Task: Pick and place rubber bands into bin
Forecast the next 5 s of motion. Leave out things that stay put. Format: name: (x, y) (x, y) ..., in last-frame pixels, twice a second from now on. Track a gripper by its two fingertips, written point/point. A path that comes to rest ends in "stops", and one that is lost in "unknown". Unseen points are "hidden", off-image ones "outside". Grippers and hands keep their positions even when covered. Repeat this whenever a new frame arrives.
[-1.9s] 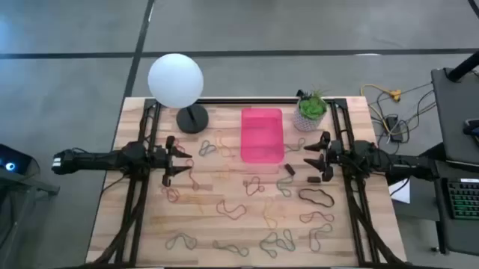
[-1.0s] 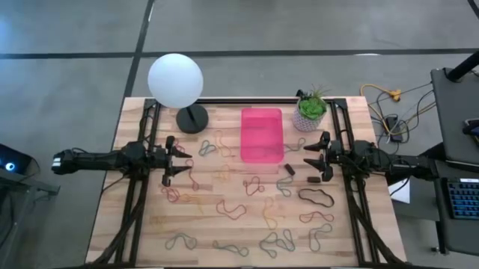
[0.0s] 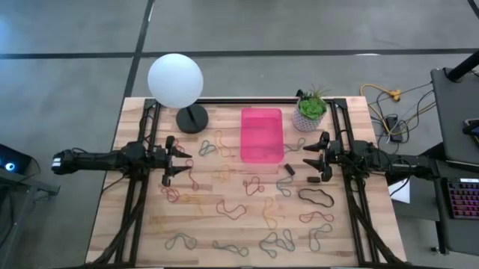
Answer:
robot's right gripper: (302, 159)/(302, 149) (302, 159)/(302, 149) (302, 159)/(302, 149) (302, 159)/(302, 149) (316, 132)/(311, 131) (317, 129)/(312, 129) (317, 152)/(324, 149) (327, 154)/(337, 152) (316, 160)/(326, 158) (311, 167)/(321, 168) (316, 161)/(325, 164)

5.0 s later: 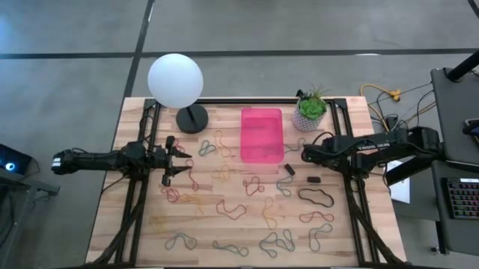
robot's left gripper: (193, 159)/(192, 167) (193, 159)/(192, 167) (193, 159)/(192, 167) (193, 159)/(192, 167) (192, 155)/(191, 163) (186, 138)/(185, 144) (198, 158)/(198, 166) (205, 156)/(207, 164) (203, 148)/(206, 155) (203, 150)/(205, 157) (202, 152)/(203, 153)
robot's right gripper: (316, 161)/(325, 164) (317, 162)/(318, 162) (283, 132)/(284, 132) (259, 138)/(267, 131) (256, 145)/(264, 138) (256, 147)/(264, 140) (270, 153)/(277, 144) (279, 153)/(284, 143) (289, 153)/(295, 144) (296, 155)/(304, 148) (295, 156)/(303, 150)

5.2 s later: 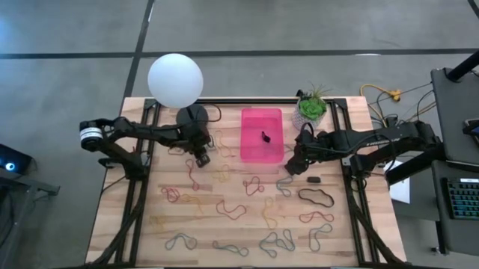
green rubber band: (208, 146) (228, 137) (254, 136) (267, 148) stops
robot's left gripper: (204, 153)/(204, 153) (233, 130)/(234, 130) (262, 122)/(262, 122) (243, 138)/(244, 145) (224, 143)/(220, 150) (226, 140)/(222, 147) (226, 145)/(222, 151) (219, 151)/(219, 151) (219, 152)/(219, 152) (220, 153)/(220, 153) (222, 152)/(221, 156)

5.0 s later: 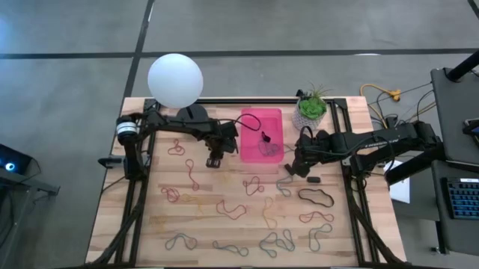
robot's left gripper: (222, 152)/(221, 156) (222, 155)/(220, 160) (218, 164)/(218, 164) (248, 147)/(248, 147) (258, 137)/(258, 137) (239, 164)/(239, 167) (242, 170)/(246, 176) (242, 166)/(247, 171) (251, 170)/(251, 170) (258, 136)/(258, 136) (263, 131)/(267, 135)

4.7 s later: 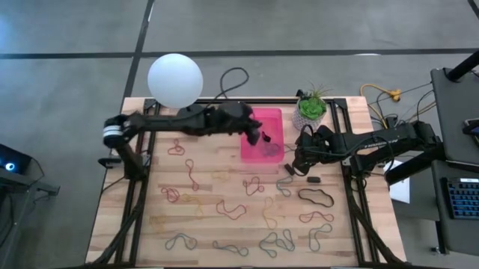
yellow rubber band: (222, 173) hidden hidden hidden hidden (230, 180) hidden hidden hidden (252, 162) (256, 158)
robot's left gripper: (261, 123)/(261, 123) (255, 141)/(258, 149) (226, 172)/(226, 180) (223, 176)/(222, 184) (223, 179)/(223, 180) (256, 156)/(256, 156) (237, 162)/(237, 163) (232, 177)/(234, 184) (234, 176)/(236, 180) (247, 177)/(247, 177) (261, 129)/(261, 129)

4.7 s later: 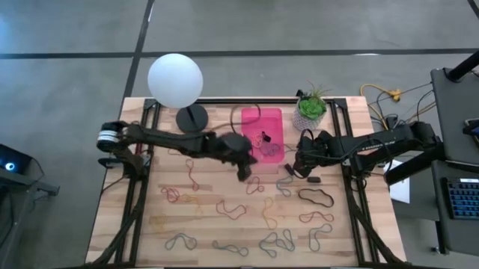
yellow rubber band: (252, 162) (259, 155) (265, 148) (269, 144) stops
folded black band: (290, 170) (290, 170) (290, 170) (290, 170) hidden hidden hidden hidden hidden hidden (246, 143)
robot's left gripper: (257, 158)/(257, 158) (267, 130)/(267, 130) (262, 136)/(266, 143) (236, 146)/(240, 156) (210, 152)/(215, 160) (202, 151)/(207, 158) (210, 151)/(215, 158) (219, 151)/(224, 158) (219, 151)/(224, 158) (217, 163)/(219, 172) (182, 178)/(184, 187)
robot's right gripper: (301, 156)/(308, 148) (300, 156)/(307, 148) (301, 176)/(304, 166) (291, 172)/(297, 163) (289, 175)/(298, 170) (285, 177)/(293, 171) (291, 168)/(291, 168) (276, 135)/(278, 134) (272, 129)/(281, 120) (301, 171)/(309, 163) (298, 175)/(304, 165)

